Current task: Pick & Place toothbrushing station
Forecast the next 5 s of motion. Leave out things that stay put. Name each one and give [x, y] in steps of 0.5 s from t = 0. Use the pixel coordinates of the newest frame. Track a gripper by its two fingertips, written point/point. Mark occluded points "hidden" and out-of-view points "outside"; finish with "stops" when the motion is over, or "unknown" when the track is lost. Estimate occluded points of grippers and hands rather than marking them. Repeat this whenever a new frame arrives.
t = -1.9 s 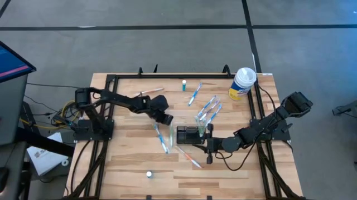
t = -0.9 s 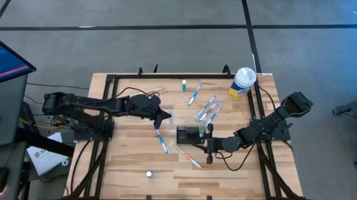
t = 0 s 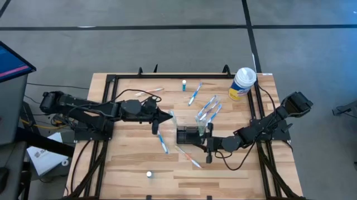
pale green toothbrush: [175, 121] [178, 123] [181, 126] stops
robot's left gripper: [173, 116]/[173, 116] [177, 119]/[177, 119] [179, 122]/[179, 122] [179, 122]/[179, 122] [177, 122]/[177, 122] [177, 123]/[178, 126] [176, 118]/[176, 122] [172, 98]/[173, 100] [171, 83]/[173, 84] [178, 73]/[180, 74] [184, 75]/[185, 77]
robot's right gripper: [192, 143]/[192, 139] [192, 143]/[192, 139] [192, 143]/[192, 139] [192, 143]/[192, 139] [192, 143]/[192, 139] [192, 143]/[192, 139] [192, 143]/[192, 139] [191, 142]/[192, 138] [191, 139]/[191, 135] [190, 136]/[191, 131] [191, 136]/[192, 132]

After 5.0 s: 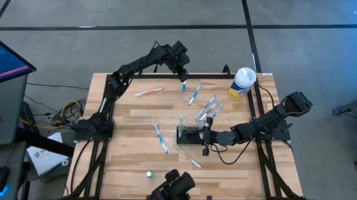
robot's left gripper: [184, 75]/[185, 77] [184, 78]/[186, 81] [183, 75]/[186, 80] [182, 78]/[184, 83] [182, 79]/[184, 84] [182, 81]/[184, 86] [183, 81]/[185, 86] [184, 81]/[186, 86] [185, 82]/[186, 85] [183, 84]/[184, 88] [184, 86]/[184, 89]

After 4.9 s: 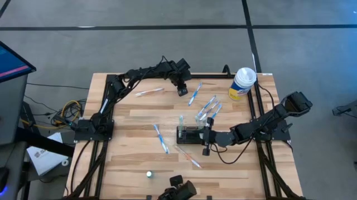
small teal toothpaste tube: hidden hidden hidden hidden hidden hidden [188, 110] [189, 114] [188, 118] [188, 120] hidden
robot's left gripper: [184, 86]/[184, 88] [182, 86]/[183, 88] [185, 87]/[185, 90] [187, 98]/[187, 101] [188, 107]/[188, 110] [188, 113]/[189, 116] [188, 111]/[188, 114] [188, 114]/[188, 117] [189, 118]/[189, 121] [186, 120]/[187, 123] [187, 123]/[187, 127]

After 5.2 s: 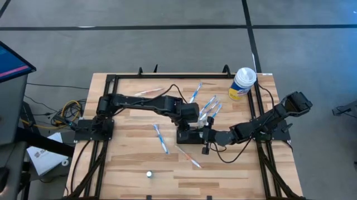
robot's left gripper: [187, 126]/[187, 129] [188, 129]/[188, 132] [190, 130]/[190, 134] [191, 131]/[191, 134] [190, 132]/[190, 135] [190, 133]/[190, 136] stops

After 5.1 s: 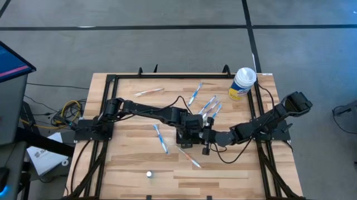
robot's left gripper: [191, 133]/[191, 138] [191, 133]/[191, 137] [191, 132]/[191, 136] [191, 130]/[191, 134] [189, 131]/[189, 136] [179, 145]/[178, 150] [167, 160]/[167, 165] [157, 164]/[159, 169] [146, 165]/[149, 169] [150, 170]/[153, 174] [150, 169]/[154, 174]
robot's right gripper: [192, 135]/[193, 131] [192, 135]/[193, 131] [192, 135]/[193, 131] [192, 135]/[193, 131] [192, 135]/[192, 131] [192, 137]/[192, 133] [191, 137]/[192, 133] [190, 137]/[191, 133] [188, 137]/[189, 133] [190, 140]/[190, 136] [191, 143]/[191, 139]

